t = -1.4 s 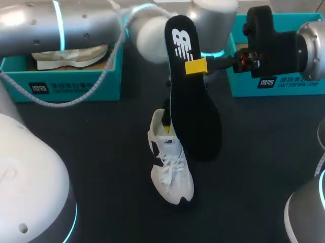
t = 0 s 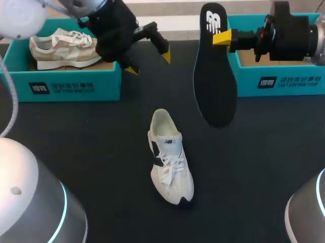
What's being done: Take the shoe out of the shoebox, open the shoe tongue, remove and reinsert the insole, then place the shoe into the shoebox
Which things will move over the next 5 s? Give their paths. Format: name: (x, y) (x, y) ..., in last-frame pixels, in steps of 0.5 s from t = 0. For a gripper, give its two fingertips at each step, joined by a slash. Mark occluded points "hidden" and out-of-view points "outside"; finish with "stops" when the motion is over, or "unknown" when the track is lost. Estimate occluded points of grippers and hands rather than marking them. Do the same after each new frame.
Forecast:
black and blue insole: (215, 70) (209, 66) (204, 63) (191, 68) (176, 76) (171, 76) (166, 76) (160, 76) (150, 78) (139, 79) (139, 80)
robot's left gripper: (168, 62)/(140, 73) (164, 62)/(139, 75) (156, 59)/(139, 78) (154, 57)/(150, 80) (168, 62)/(169, 84) (177, 73)/(177, 78) (175, 75)/(175, 77) (164, 72)/(164, 74) (150, 75)/(150, 77) (143, 75)/(143, 77) (142, 76)/(142, 77)
robot's right gripper: (213, 44)/(213, 44) (211, 41)/(211, 42) (209, 35)/(209, 36) (191, 45)/(191, 46) (178, 53)/(178, 53) (175, 55)/(175, 55) (174, 57)/(174, 58) (182, 50)/(184, 69) (212, 55)/(212, 78) (230, 59)/(229, 82) (231, 59)/(230, 83)

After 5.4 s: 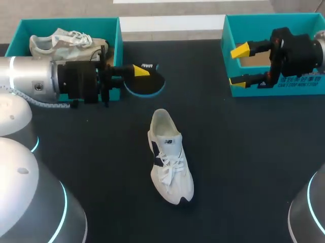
black and blue insole: (145, 82) (147, 84) (144, 76) (145, 71) (145, 75) (147, 82) (149, 89) (160, 96) (169, 95) stops
robot's left gripper: (148, 76)/(148, 79) (151, 84)/(151, 87) (149, 82)/(149, 83) (150, 76)/(149, 77) (148, 74)/(147, 74) (148, 74)/(148, 73) (151, 80)/(151, 78) (162, 87)/(162, 85) (170, 84)/(170, 83) stops
robot's right gripper: (231, 60)/(230, 83) (231, 60)/(230, 83) (231, 60)/(230, 83) (231, 60)/(230, 83) (231, 60)/(230, 83) (231, 60)/(230, 83) (231, 60)/(230, 83) (229, 61)/(229, 84) (196, 58)/(211, 77) (188, 59)/(213, 74) (180, 67)/(210, 76)

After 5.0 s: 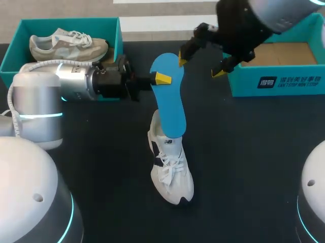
robot's right gripper: (180, 67)/(210, 76) (166, 67)/(201, 67) (160, 67)/(196, 62) (148, 74)/(184, 68) (145, 73)/(181, 67) (155, 68)/(190, 66) (171, 64)/(202, 66) (174, 69)/(201, 76) (184, 73)/(202, 85) (196, 70)/(205, 87) (197, 72)/(201, 90)

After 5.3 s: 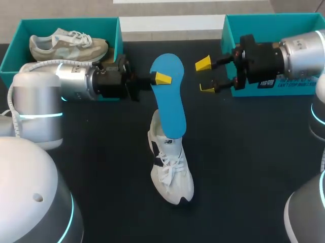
black and blue insole: (169, 96) (167, 88) (158, 66) (150, 49) (148, 55) (146, 61) (148, 69) (149, 78) (151, 85) (156, 83) (162, 80)
robot's left gripper: (171, 84)/(171, 83) (169, 81)/(168, 80) (161, 66)/(160, 66) (153, 57)/(153, 58) (153, 56)/(153, 58) (151, 68)/(151, 70) (152, 71)/(152, 73) (152, 74)/(152, 76) (154, 84)/(154, 85) (159, 82)/(159, 84) (170, 77)/(170, 78)
robot's right gripper: (196, 71)/(200, 89) (196, 71)/(200, 88) (195, 71)/(200, 88) (196, 70)/(200, 88) (196, 71)/(200, 88) (195, 70)/(200, 88) (195, 70)/(200, 88) (195, 70)/(199, 88) (193, 71)/(197, 89) (174, 75)/(177, 93) (166, 83)/(168, 90)

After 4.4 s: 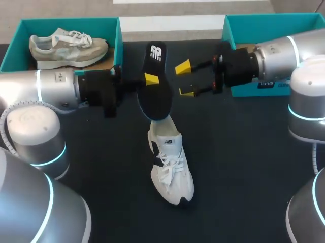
black and blue insole: (155, 83) (161, 81) (166, 78) (171, 76) (175, 74) (175, 69) (174, 67) (178, 70) (173, 72) (168, 74) (164, 74)
robot's left gripper: (158, 83)/(158, 84) (168, 77)/(168, 79) (172, 76)/(172, 78) (172, 76)/(172, 79) (156, 67)/(154, 90) (138, 84)/(135, 113) (138, 83)/(134, 113) (136, 94)/(132, 123) (134, 111)/(130, 138) (136, 116)/(133, 142) (136, 121)/(134, 147)
robot's right gripper: (177, 75)/(181, 93) (167, 82)/(169, 91) (165, 85)/(166, 89) (166, 87)/(167, 88) (172, 84)/(172, 85) (171, 82)/(171, 82) (170, 83)/(170, 83) (174, 88)/(175, 88) (172, 91)/(172, 91) (168, 94)/(168, 94) (162, 95)/(162, 95)

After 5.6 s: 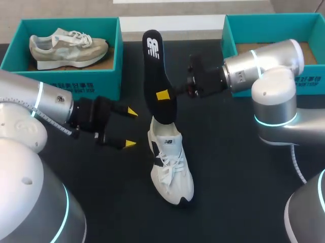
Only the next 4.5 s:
black and blue insole: (158, 78) (157, 83) (159, 91) (159, 101) (161, 112) (163, 117) (164, 114) (164, 123) (165, 127) (165, 129)
robot's left gripper: (135, 120)/(134, 145) (140, 118)/(139, 142) (143, 119)/(142, 143) stops
robot's right gripper: (158, 98)/(158, 98) (156, 102)/(156, 102) (157, 111)/(157, 110) (157, 120)/(157, 120) (158, 132)/(159, 132) (160, 136)/(160, 136) (158, 126)/(159, 124) (160, 134)/(160, 133) (160, 140)/(160, 139) (162, 129)/(162, 129)

